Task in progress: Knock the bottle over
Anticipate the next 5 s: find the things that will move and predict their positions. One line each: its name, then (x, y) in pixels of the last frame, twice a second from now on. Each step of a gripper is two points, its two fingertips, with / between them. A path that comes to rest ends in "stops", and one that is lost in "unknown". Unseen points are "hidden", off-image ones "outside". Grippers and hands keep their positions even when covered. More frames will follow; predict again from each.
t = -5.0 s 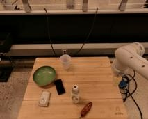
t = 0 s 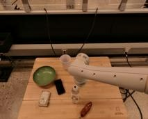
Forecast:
clear plastic bottle with white label: (75, 94) (75, 95) (74, 95) (73, 95) (73, 95) (72, 95) (71, 95) (71, 95) (70, 95) (70, 95) (69, 95)
robot's right gripper: (79, 88)/(79, 87) (76, 88)/(76, 87) (75, 89)/(74, 87) (74, 89)/(73, 88) (73, 89)/(72, 88) (72, 89)/(71, 88) (71, 89)/(71, 88) (71, 88)/(71, 87) stops

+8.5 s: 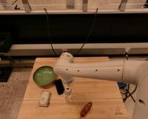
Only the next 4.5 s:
clear plastic bottle with white label: (68, 95) (68, 95) (68, 95) (68, 95) (68, 95) (68, 95) (68, 95) (68, 96) (67, 98) (68, 109)
robot's right gripper: (69, 87)/(69, 86) (69, 87)/(69, 86) (69, 86)/(68, 85) (69, 86)/(68, 85) (69, 86)/(68, 85) (68, 86)/(68, 85) (68, 86)/(68, 85) (68, 88)/(68, 87) (68, 91)/(67, 90) (67, 95)/(67, 94)

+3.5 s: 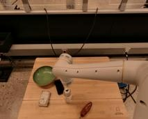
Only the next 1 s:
clear plastic bottle with white label: (68, 96) (67, 98) (68, 109)
robot's right gripper: (68, 88)/(68, 87) (68, 91)/(67, 90) (67, 95)/(67, 94)

